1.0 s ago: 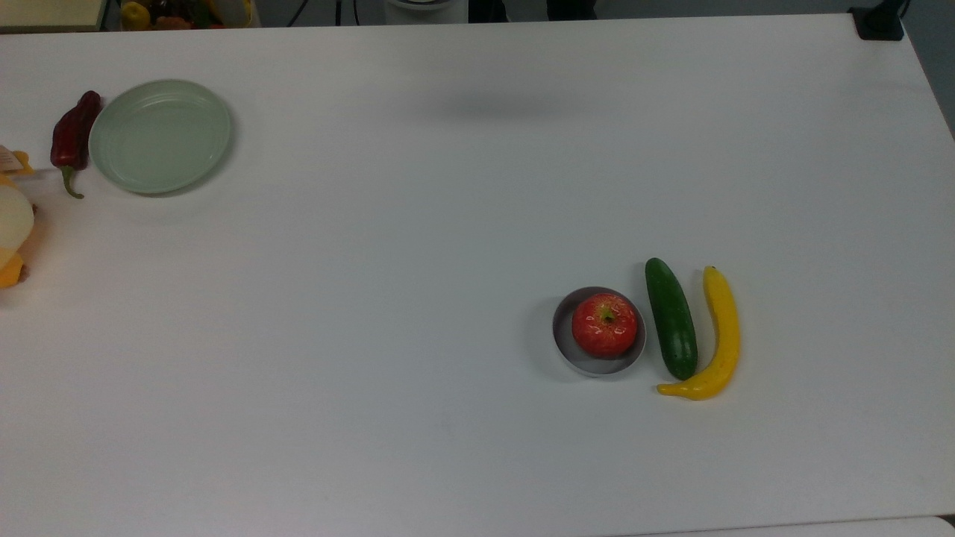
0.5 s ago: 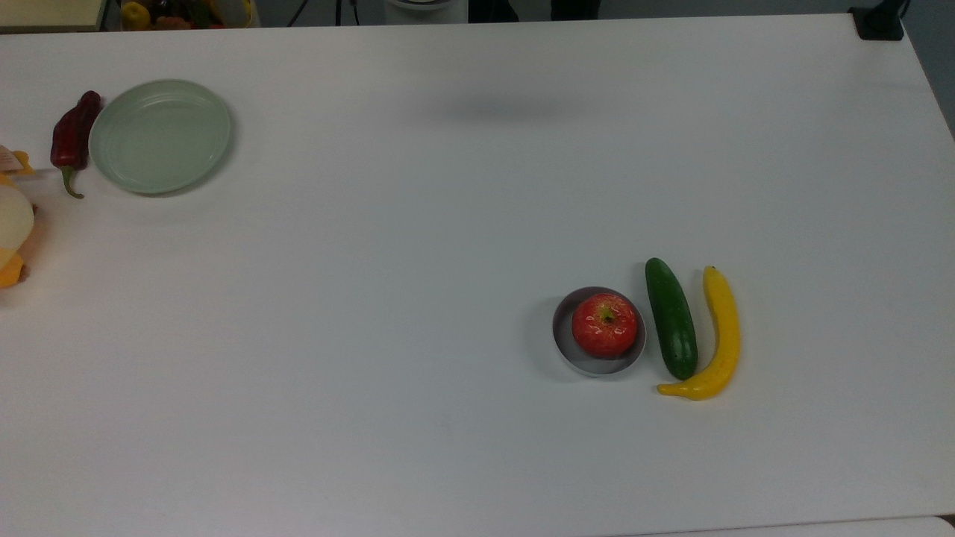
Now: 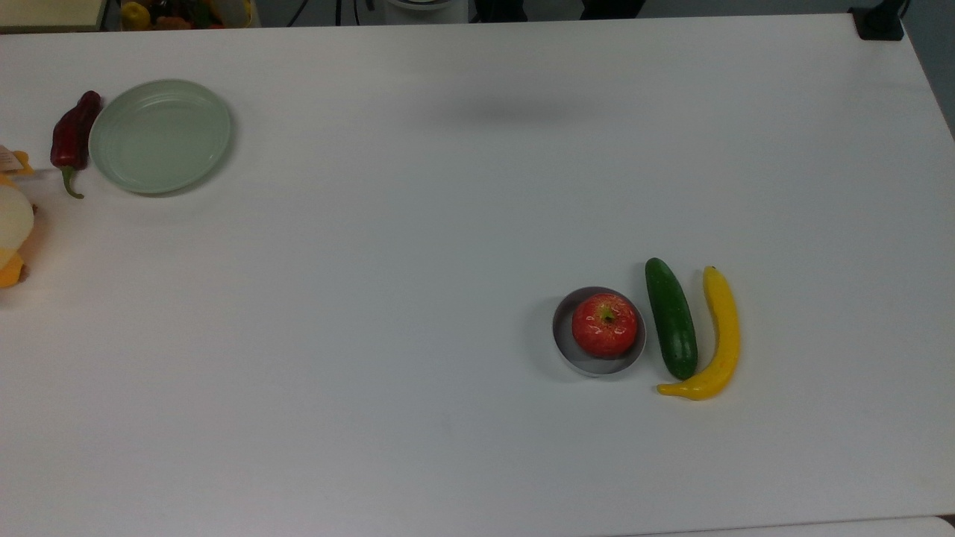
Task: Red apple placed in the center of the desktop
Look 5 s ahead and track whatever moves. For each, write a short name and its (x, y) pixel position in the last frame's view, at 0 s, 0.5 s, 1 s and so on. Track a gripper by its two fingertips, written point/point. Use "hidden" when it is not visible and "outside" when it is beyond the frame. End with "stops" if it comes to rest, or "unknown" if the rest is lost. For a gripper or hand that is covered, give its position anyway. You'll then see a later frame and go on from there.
red apple: (604, 325) (604, 325) (604, 325) (604, 325) (604, 325) (605, 326) (601, 328) (603, 327) (607, 276) (528, 123) (446, 73)
black two-finger gripper: outside (469, 69)/(563, 48) (528, 197)/(618, 176) (566, 281)/(650, 261) (575, 324)/(652, 303) (572, 337)/(643, 318) (575, 339)/(636, 322) (577, 337)/(637, 321) (579, 285)/(643, 269) (495, 129)/(567, 117) (414, 80)/(482, 71)

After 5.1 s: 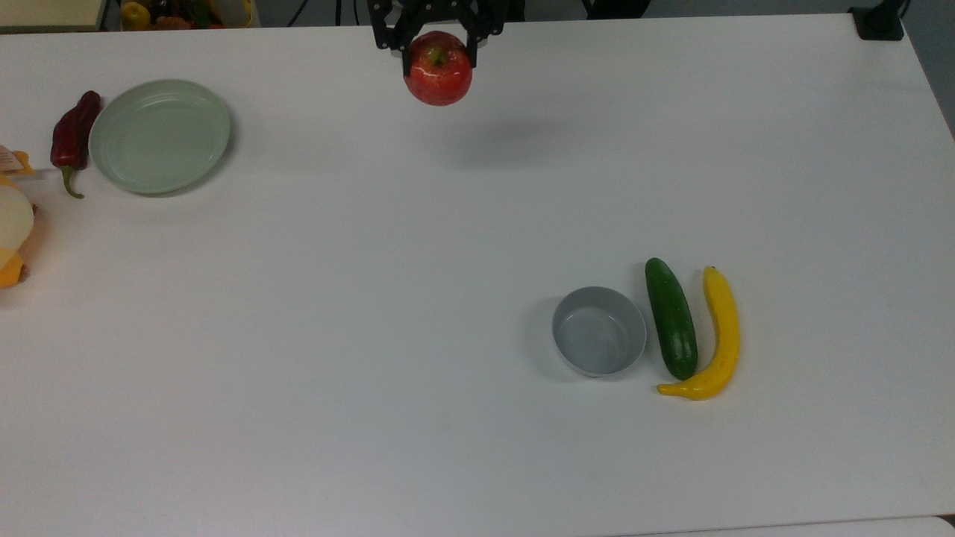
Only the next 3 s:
red apple: (437, 69) (426, 104) (416, 140) (410, 172) (411, 188) stops
black two-finger gripper: (406, 76)/(473, 67) (397, 111)/(457, 104) (389, 146)/(444, 140) (384, 177)/(439, 171) (384, 191)/(440, 186) (373, 188)/(436, 186) (359, 164)/(433, 166)

